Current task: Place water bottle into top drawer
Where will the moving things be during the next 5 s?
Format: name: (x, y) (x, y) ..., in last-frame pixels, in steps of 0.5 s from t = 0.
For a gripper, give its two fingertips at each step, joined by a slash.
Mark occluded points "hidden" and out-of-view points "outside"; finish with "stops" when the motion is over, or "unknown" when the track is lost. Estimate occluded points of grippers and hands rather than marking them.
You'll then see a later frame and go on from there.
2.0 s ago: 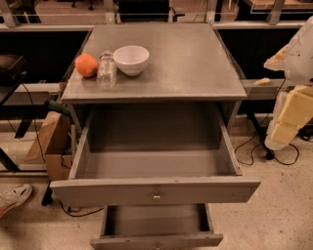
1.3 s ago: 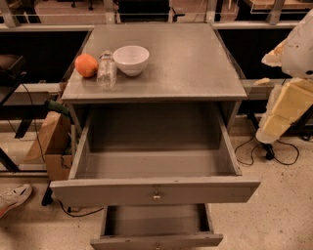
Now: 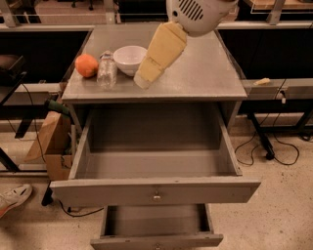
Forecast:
robot gripper: (141, 85)/(163, 32) (125, 77)/(161, 32) (98, 72)/(162, 38) (88, 71)/(154, 47) (88, 68)/(155, 49) (76, 65)/(145, 56) (65, 62)/(136, 63) (67, 60)/(138, 67) (66, 59)/(136, 67) (59, 60)/(123, 73) (64, 64)/(124, 79)

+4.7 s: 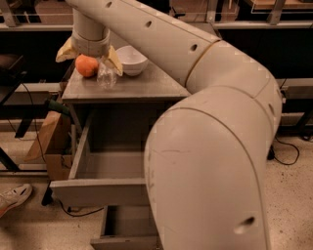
clear plastic water bottle: (107, 70) (107, 70) (107, 70) (108, 70) (109, 69) (110, 68) (111, 65) (112, 61) (117, 55) (125, 55) (134, 54)
white bowl: (131, 60) (131, 60) (131, 60) (131, 60) (133, 60) (135, 60) (137, 60) (140, 60) stops
robot gripper: (58, 61)/(121, 74) (68, 66)/(125, 81) (76, 70)/(128, 84) (88, 73)/(125, 84) (96, 74)/(120, 83) (98, 73)/(119, 82) (99, 70)/(119, 80) (100, 65)/(121, 76) (105, 59)/(124, 70) (114, 60)/(133, 73) (123, 62)/(142, 76)

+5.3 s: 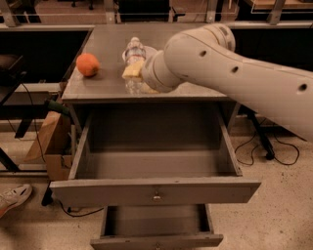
clear plastic water bottle: (135, 67) (143, 69) (141, 68) (134, 92) (145, 116) (152, 131) (154, 143) (157, 145) (159, 145) (158, 145) (152, 146)
robot gripper: (124, 76)/(141, 89) (131, 77)/(148, 91) (130, 78)/(146, 91) (126, 101)/(142, 114) (140, 127)/(155, 137) (153, 143)/(166, 148) (157, 155)/(171, 156) (158, 156)/(172, 157) (158, 156)/(173, 158) (155, 157)/(172, 159) (147, 158)/(167, 159)

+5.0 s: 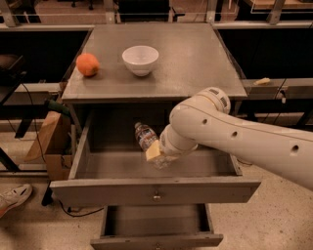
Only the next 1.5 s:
clear plastic water bottle: (152, 146) (153, 151) (154, 156) (155, 160)
robot gripper: (147, 158)/(167, 159) (144, 160)/(170, 159) (142, 161)/(172, 160) (140, 163)/(174, 161)

